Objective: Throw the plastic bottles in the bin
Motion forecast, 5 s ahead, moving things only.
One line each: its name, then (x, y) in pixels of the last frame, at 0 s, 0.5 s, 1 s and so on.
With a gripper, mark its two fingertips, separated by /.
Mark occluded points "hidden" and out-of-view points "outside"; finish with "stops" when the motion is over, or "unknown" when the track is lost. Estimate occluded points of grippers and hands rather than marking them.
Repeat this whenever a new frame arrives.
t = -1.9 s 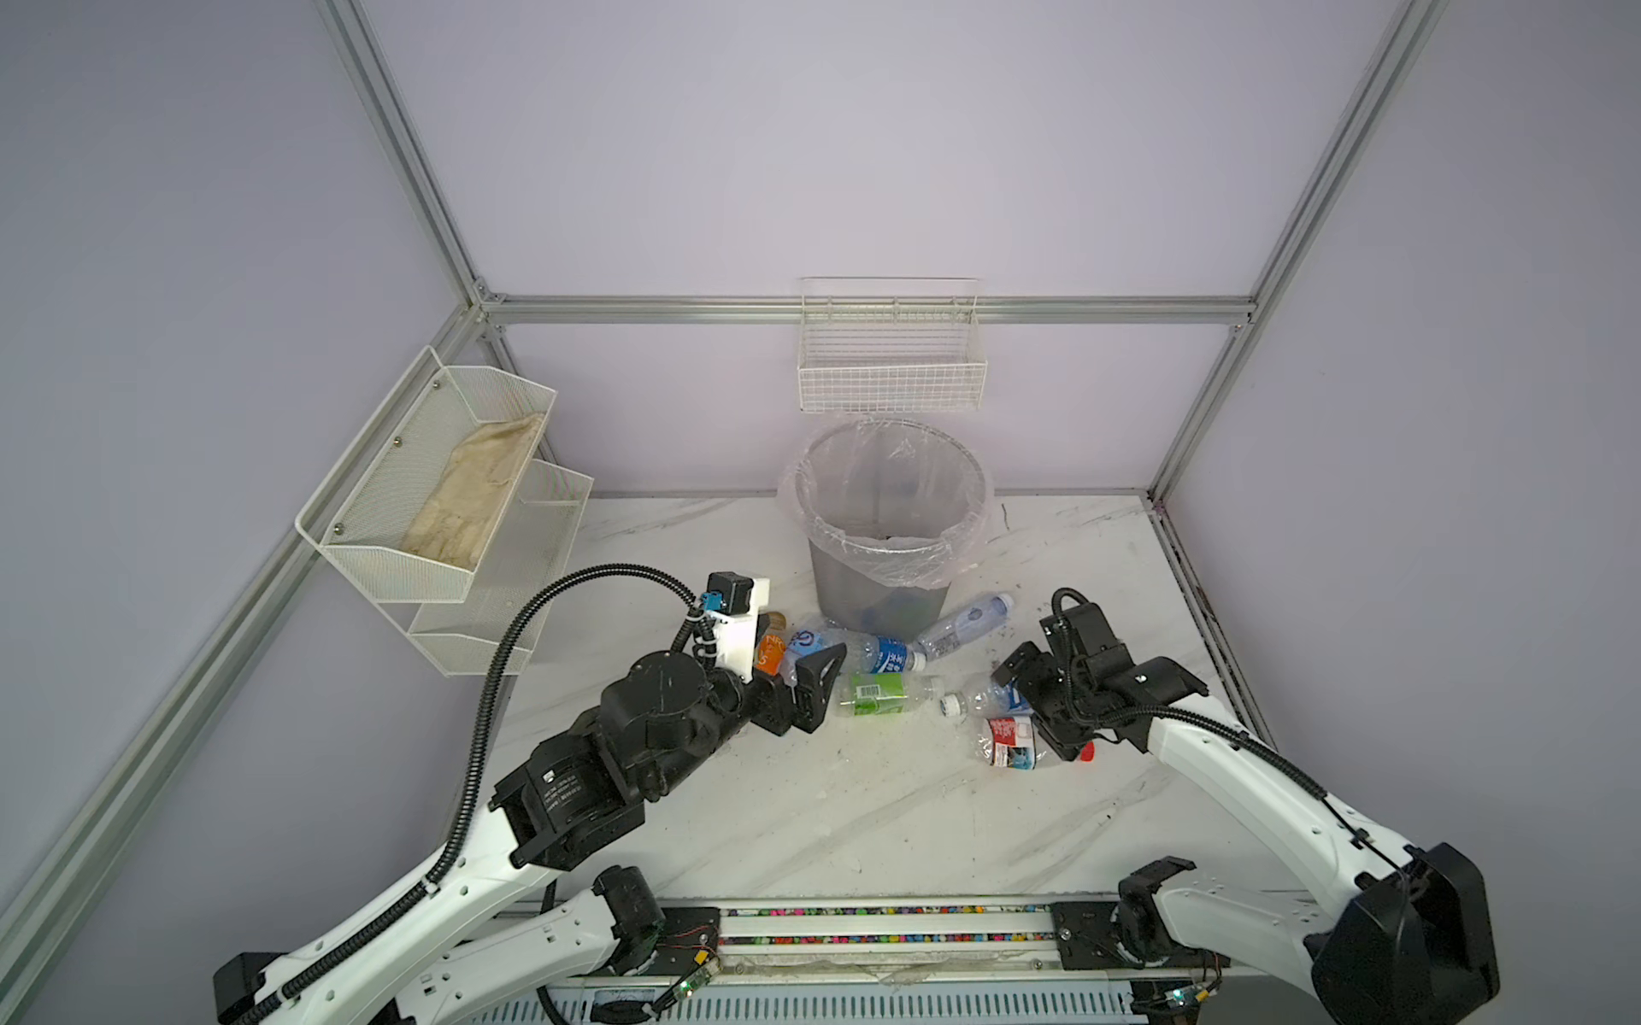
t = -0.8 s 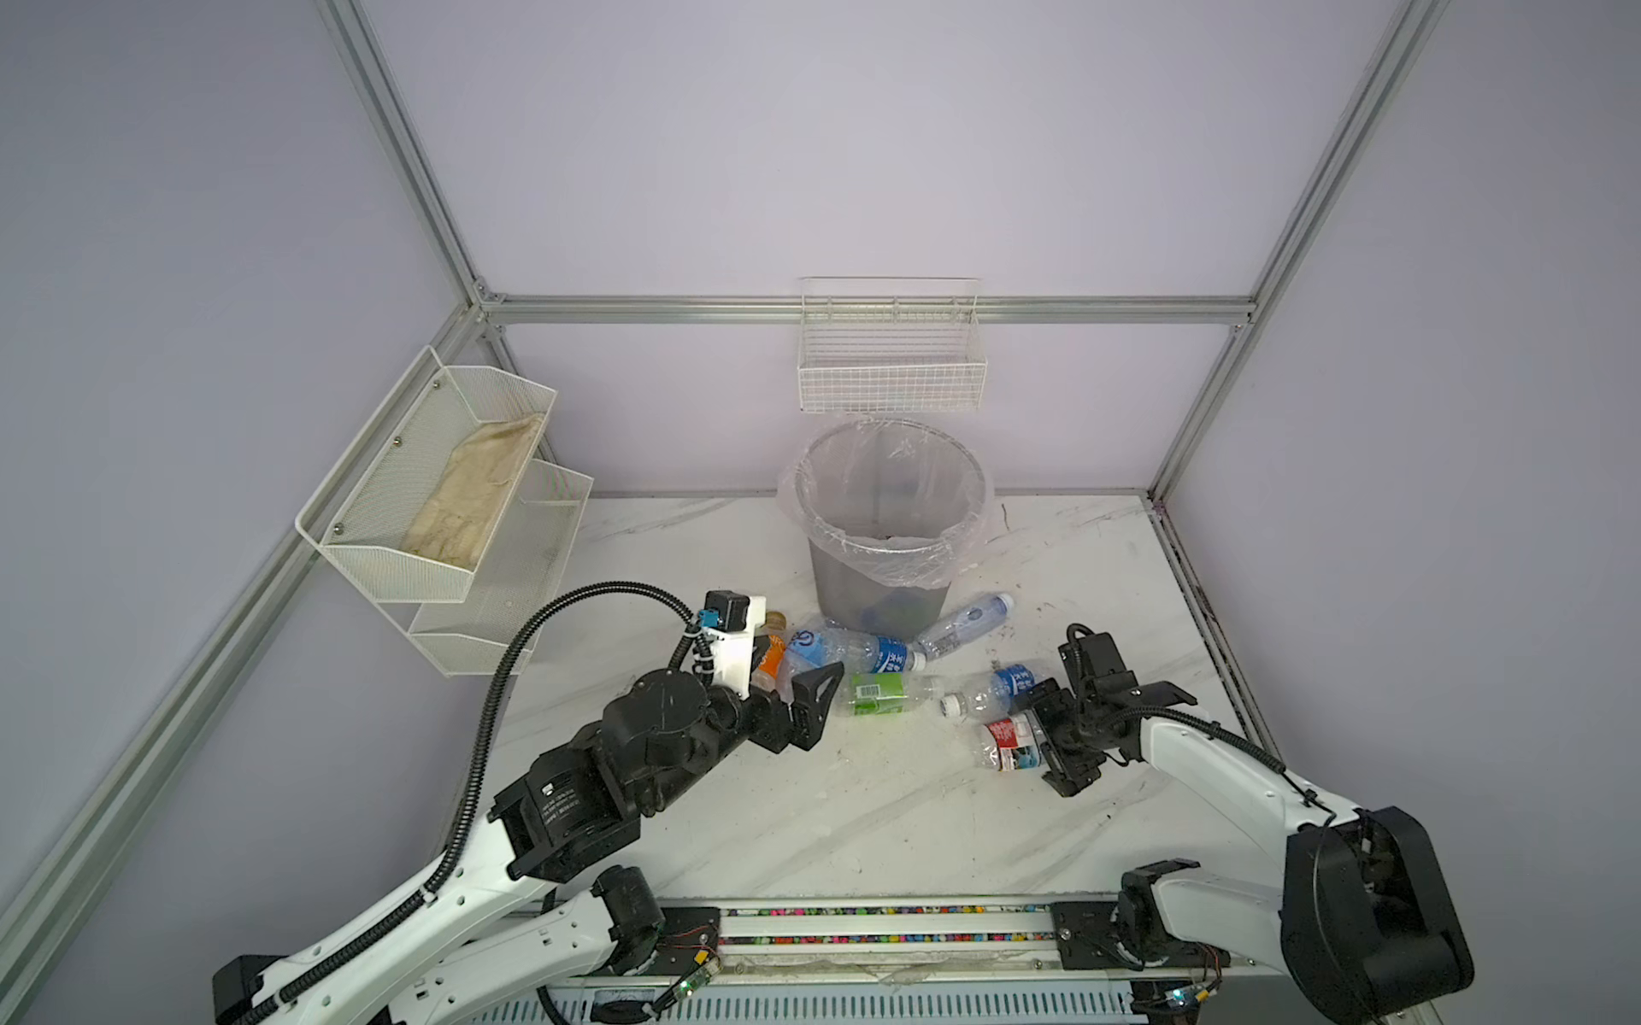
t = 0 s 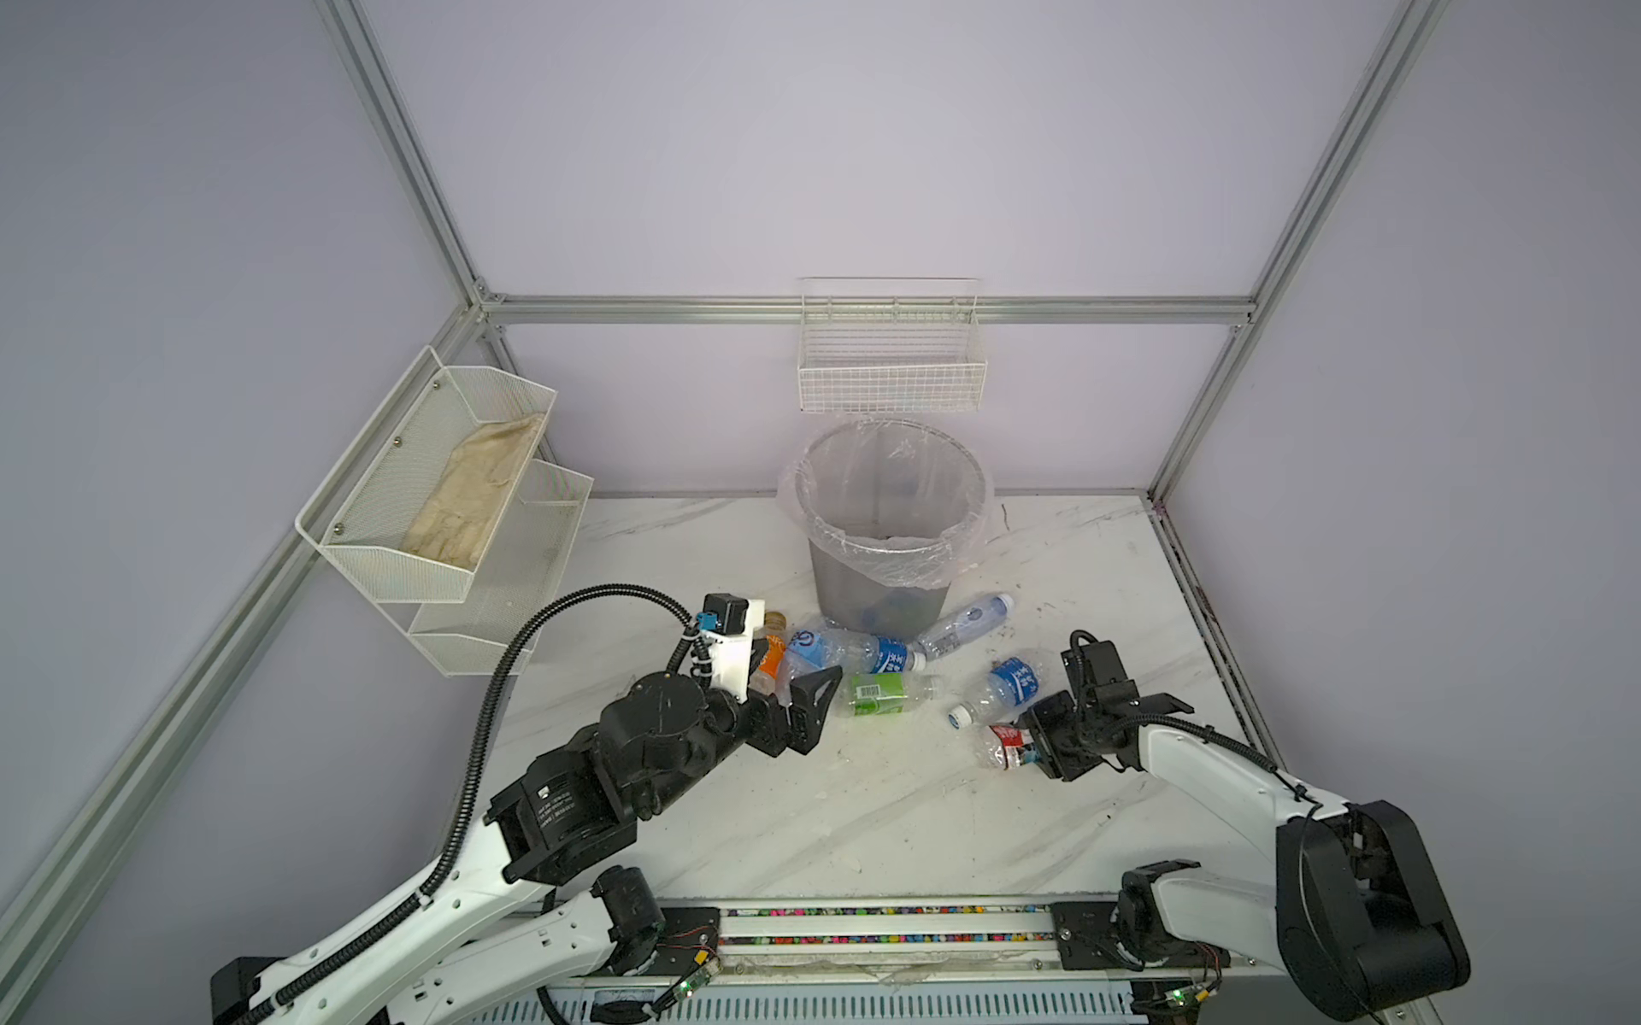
red-label bottle with red cap: (1031, 743) (1039, 692) (1059, 613) (1090, 530) (1117, 449) (992, 412) (901, 501) (895, 546) stops
robot's left gripper: (772, 645)/(840, 671) (768, 650)/(835, 675) (776, 673)/(840, 696) (813, 717)/(878, 745) (837, 744)/(904, 782) (843, 754)/(910, 796) (821, 745)/(888, 784) (811, 743)/(881, 783) (816, 735)/(883, 786) (830, 709)/(889, 759) (849, 686)/(901, 737)
robot's right gripper: (1021, 726)/(1035, 756) (1021, 695)/(1036, 722) (1048, 598)/(1065, 614) (1067, 522)/(1089, 529) (1093, 440)/(1118, 446) (986, 400)/(1011, 405) (876, 431)/(942, 440) (956, 401)/(1028, 414) (936, 493)/(992, 495) (958, 542)/(1009, 541) (995, 597)/(1041, 586)

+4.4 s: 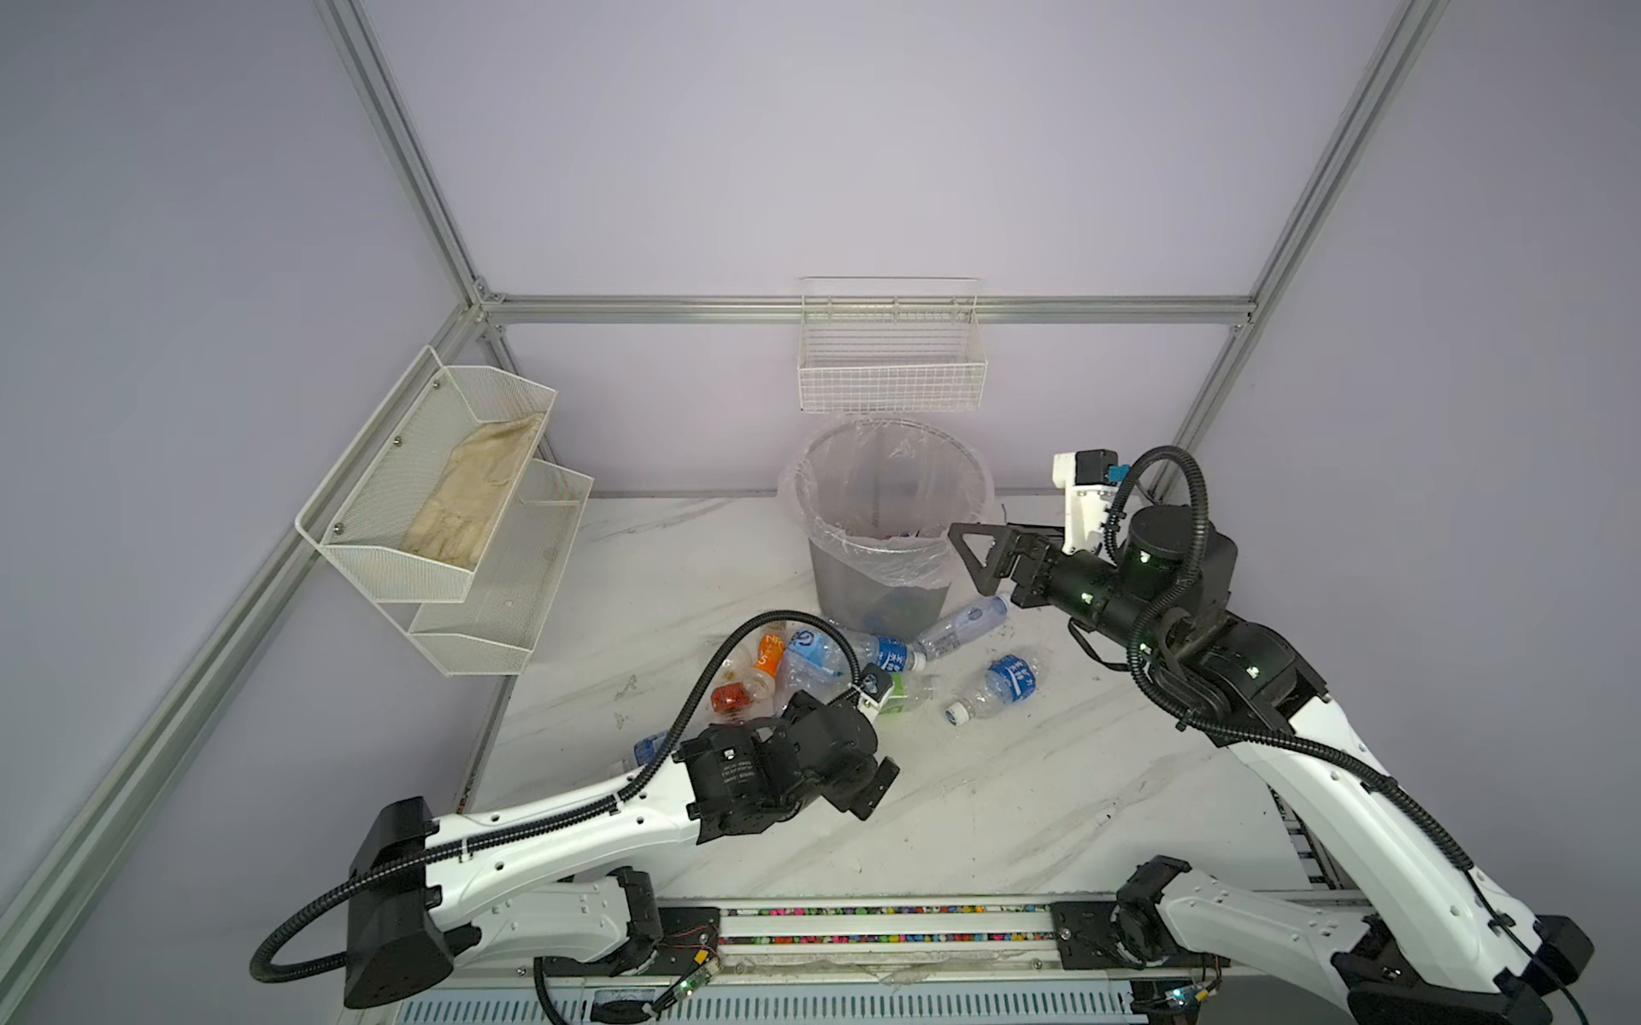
green-label bottle: (887, 692) hidden hidden hidden (887, 705) (887, 718) hidden hidden hidden hidden (912, 417)
Pocari Sweat bottle: (874, 653) (874, 653) hidden hidden hidden hidden hidden hidden hidden hidden (872, 694)
robot's left gripper: (828, 713)/(888, 763) (843, 689)/(896, 739) (857, 675)/(904, 725) (860, 669)/(907, 715) (867, 682)/(908, 723) (887, 708)/(907, 728) (890, 716)/(909, 736) (883, 687)/(903, 709) (857, 600)/(883, 622) (862, 503)/(894, 525) (880, 424)/(923, 441)
robot's right gripper: (951, 531)/(1003, 531) (991, 582)/(1038, 572) (996, 626)/(1039, 615) (997, 632)/(1038, 621) (996, 633)/(1038, 622) (998, 632)/(1039, 623) (1006, 632)/(1045, 624) (1019, 624)/(1059, 621) (1013, 628)/(1056, 629) (1008, 635)/(1051, 637) (1010, 639)/(1050, 641)

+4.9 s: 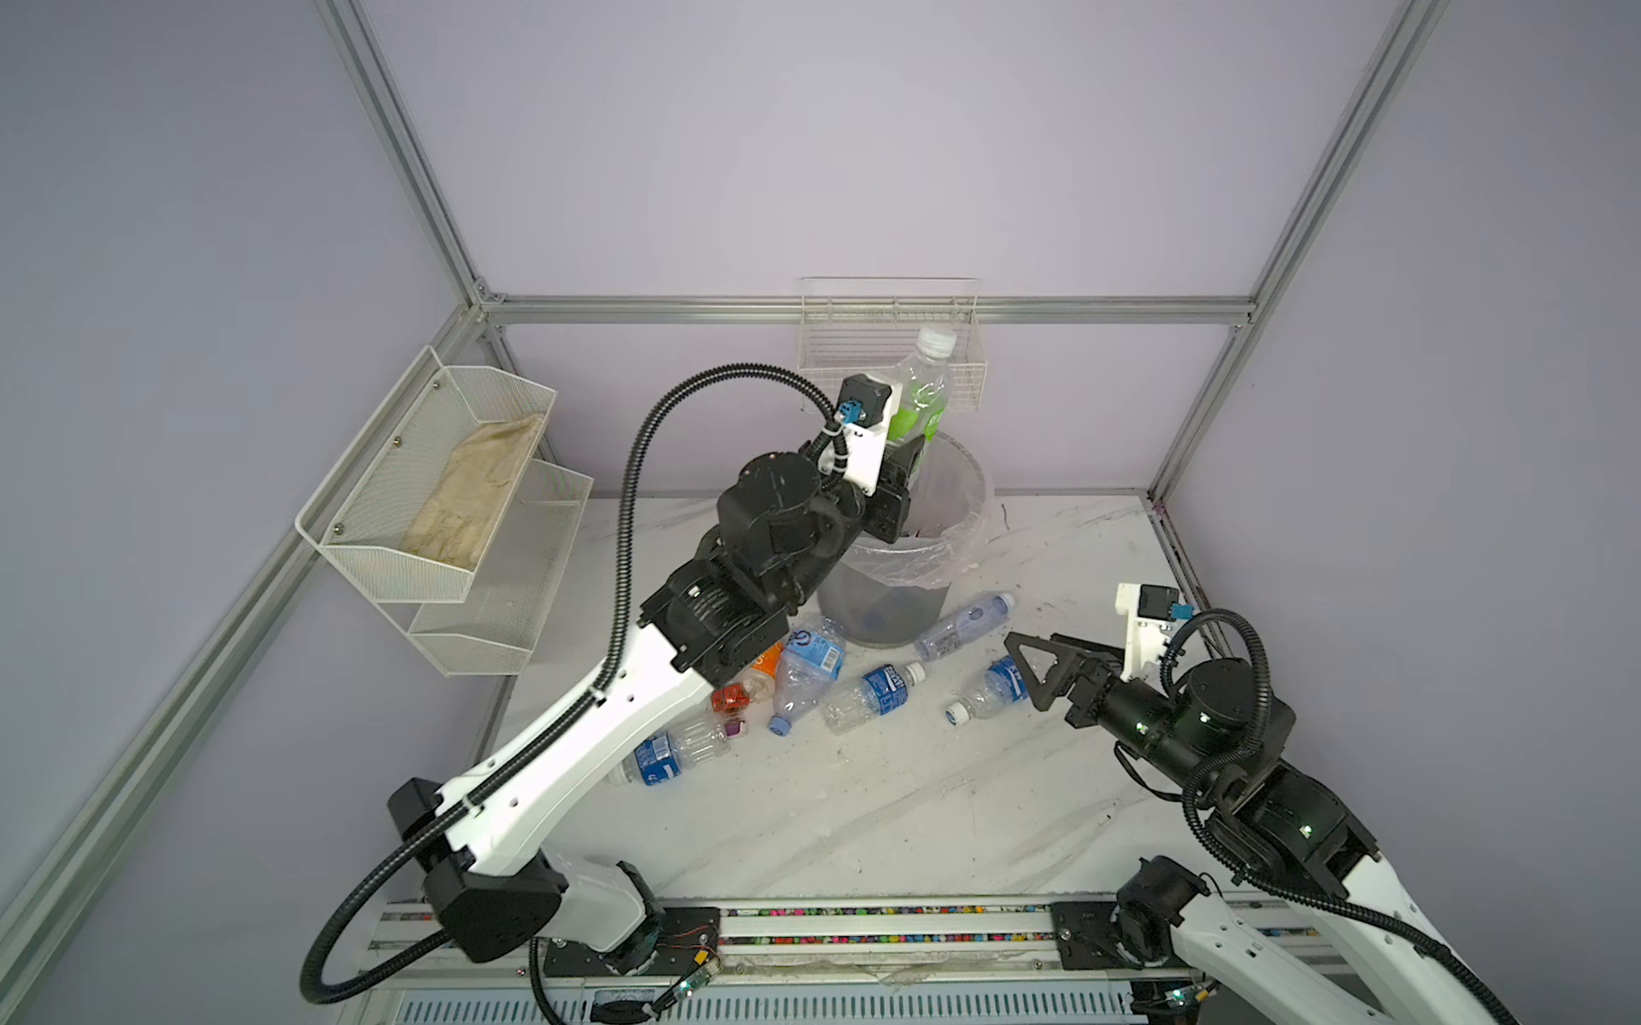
green-label bottle: (915, 400) (896, 486) (885, 538) stops
blue-label water bottle with white cap: (997, 687) (997, 687) (997, 687) (997, 687) (997, 687) (1004, 697) (1011, 708) (1031, 628) (1106, 530) (1069, 439) (951, 458)
robot's left gripper: (888, 424)/(919, 438) (868, 456)/(947, 488) (759, 436)/(855, 475) (749, 554)/(830, 585) (736, 630)/(807, 647) (752, 686)/(818, 698) (761, 693)/(827, 708) (764, 696)/(830, 712) (768, 701)/(837, 718) (785, 724)/(856, 752) (823, 738)/(894, 785)
robot's right gripper: (1007, 637)/(1048, 640) (1020, 641)/(1061, 645) (1002, 635)/(1051, 659) (971, 644)/(1024, 678) (989, 648)/(1037, 692) (987, 674)/(1030, 720) (995, 696)/(1018, 720) (994, 624)/(1012, 643) (1073, 525)/(1092, 532) (1039, 428)/(1064, 436) (894, 397)/(962, 409)

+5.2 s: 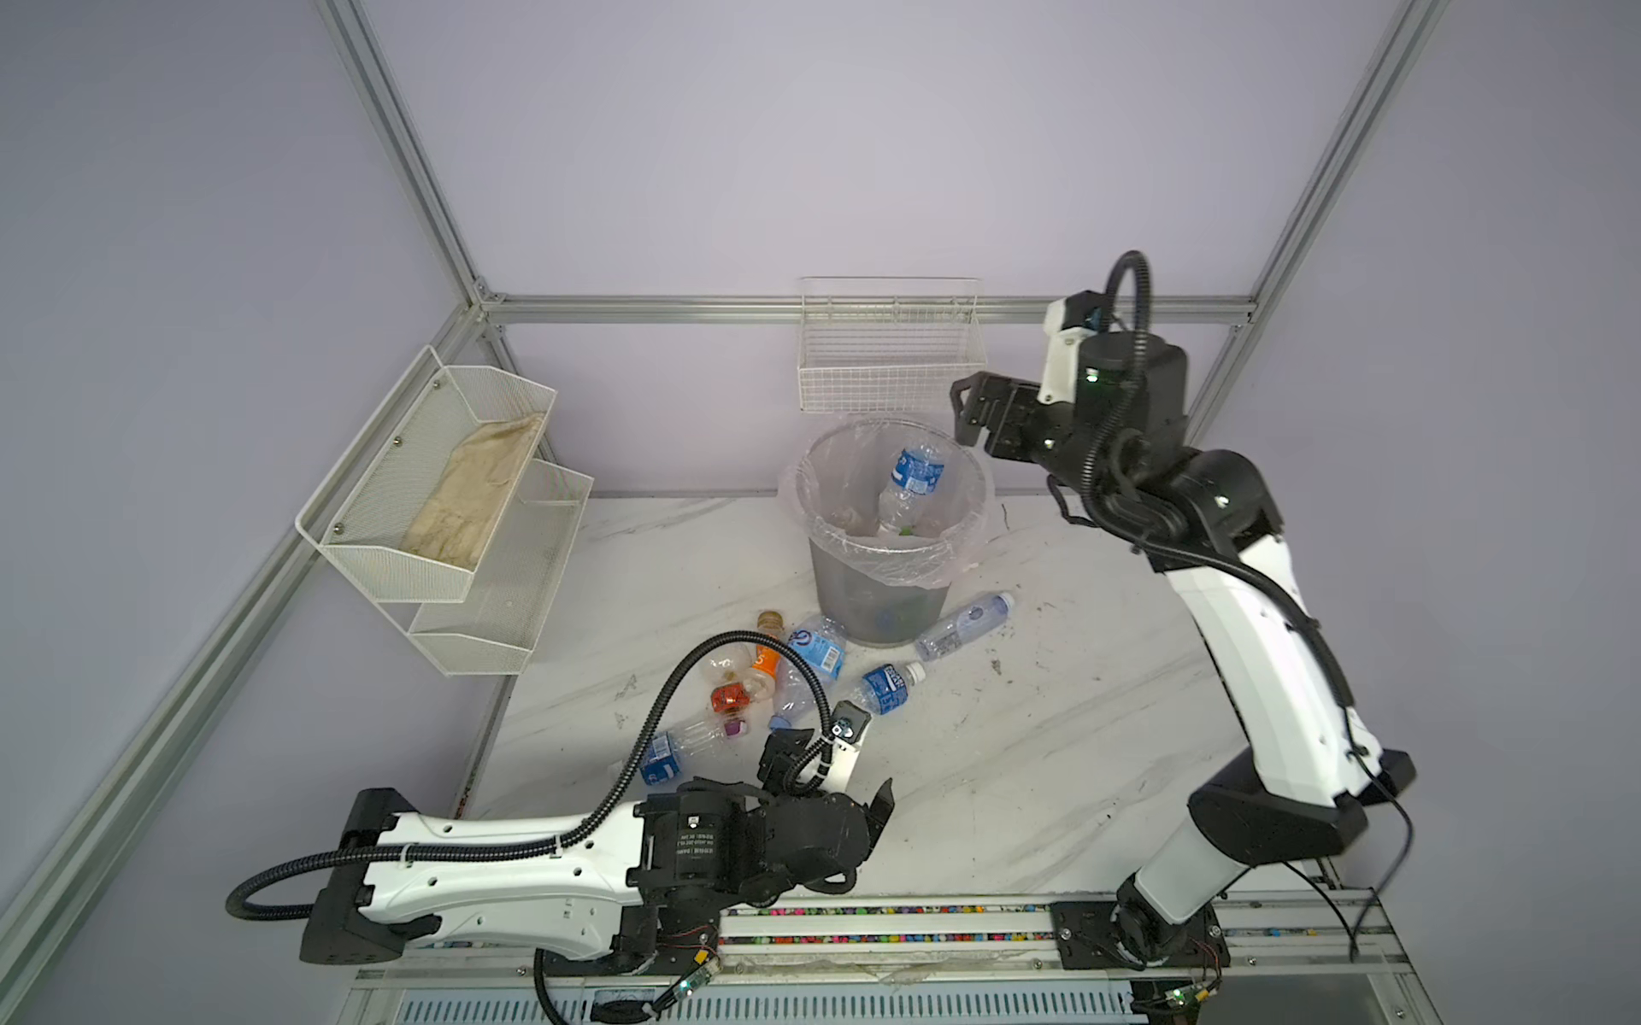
blue-label water bottle with white cap: (913, 482) (851, 520) (838, 525) stops
Pocari Sweat bottle: (872, 694) (872, 694) (872, 694) (872, 694) (872, 694) (872, 694) (872, 694) (877, 691) (898, 689) (967, 659) (955, 555)
robot's left gripper: (817, 736)/(888, 783) (807, 728)/(880, 773) (808, 713)/(877, 759) (819, 694)/(883, 735) (825, 695)/(883, 733) (830, 689)/(886, 725) (834, 706)/(883, 738) (837, 712)/(866, 729) (864, 719)/(892, 746) (916, 685)/(945, 723) (911, 600)/(952, 643)
robot's right gripper: (950, 389)/(1025, 403) (982, 434)/(1054, 443) (971, 542)/(1037, 544) (976, 606)/(1039, 609) (976, 642)/(1037, 645) (974, 649)/(1034, 652) (973, 650)/(1033, 653) (976, 650)/(1034, 654) (977, 650)/(1035, 654) (989, 643)/(1047, 651) (990, 643)/(1048, 652)

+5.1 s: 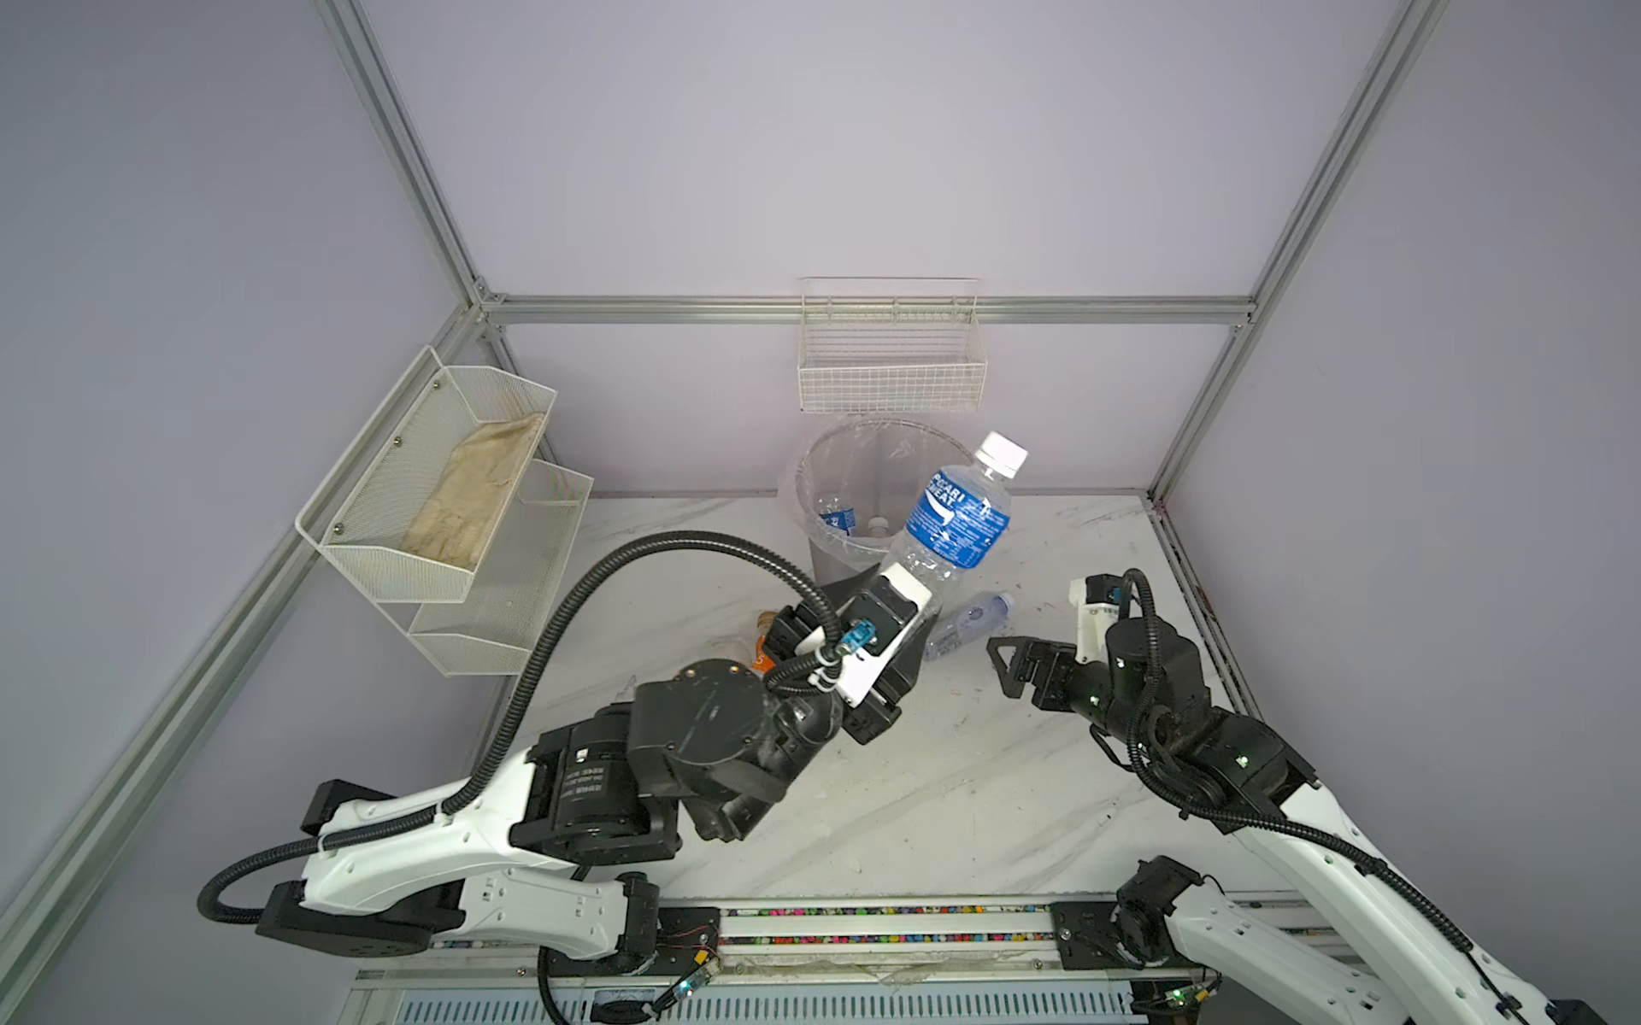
blue-label water bottle with white cap: (838, 525) hidden hidden (859, 579) stops
Pocari Sweat bottle: (949, 530) (928, 420) hidden (874, 502) stops
clear bottle with pale label: (964, 625) (964, 625) (964, 625) (964, 625) (964, 625) (964, 625) (964, 625) (964, 625) (965, 627) (969, 630) (1012, 623)
robot's left gripper: (888, 574)/(933, 616) (879, 455)/(930, 490) (864, 459)/(929, 497) (770, 400)/(872, 445) (741, 542)/(827, 579) (731, 662)/(804, 681) (755, 713)/(820, 731) (790, 759)/(856, 787) (803, 786)/(871, 817) stops
robot's right gripper: (990, 643)/(1048, 652) (985, 645)/(1043, 653) (988, 636)/(1045, 644) (987, 636)/(1044, 644) (978, 639)/(1036, 652) (979, 630)/(1039, 651) (984, 614)/(1035, 645) (972, 605)/(1013, 649) (962, 599)/(996, 646) (967, 615)/(981, 636) (1009, 613)/(1020, 634)

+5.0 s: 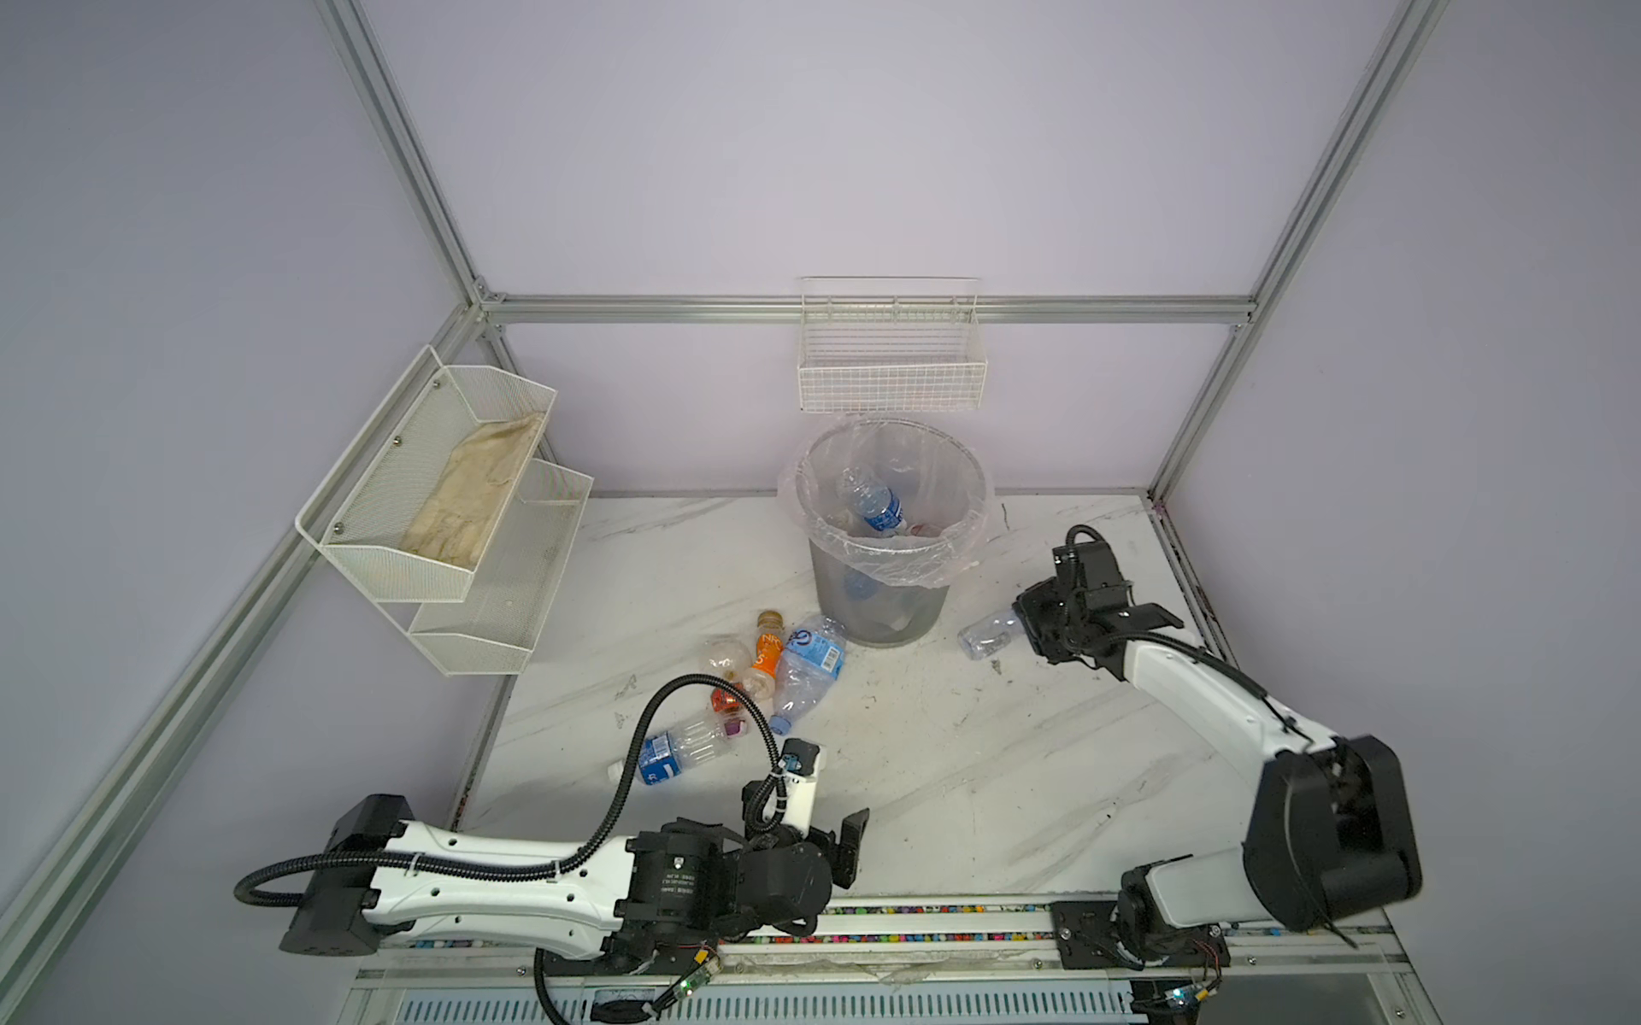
clear bottle with pale label: (1015, 623) (1236, 436) (1170, 388) (1182, 384) (1062, 377) (915, 523) stops
slim blue-label bottle: (669, 753) (669, 753) (669, 753) (669, 753) (669, 753) (669, 753) (669, 753) (669, 753) hidden (672, 756) (713, 787)
robot's left gripper: (799, 786)/(867, 814) (797, 782)/(866, 811) (786, 760)/(855, 795) (761, 743)/(829, 773) (759, 743)/(827, 774) (754, 749)/(824, 781) (747, 749)/(817, 778) (717, 728)/(791, 741) (658, 731)/(727, 711) (636, 738)/(695, 698) (679, 761)/(733, 722)
robot's right gripper: (1017, 605)/(1027, 626) (1223, 415)/(1226, 433) (1159, 379)/(1172, 385) (1170, 369)/(1183, 374) (1048, 365)/(1063, 371) (918, 441)/(975, 451) (956, 421)/(1013, 429) (980, 450)/(1032, 456) (992, 485)/(1042, 488) (999, 514)/(1049, 517) (998, 525)/(1049, 530)

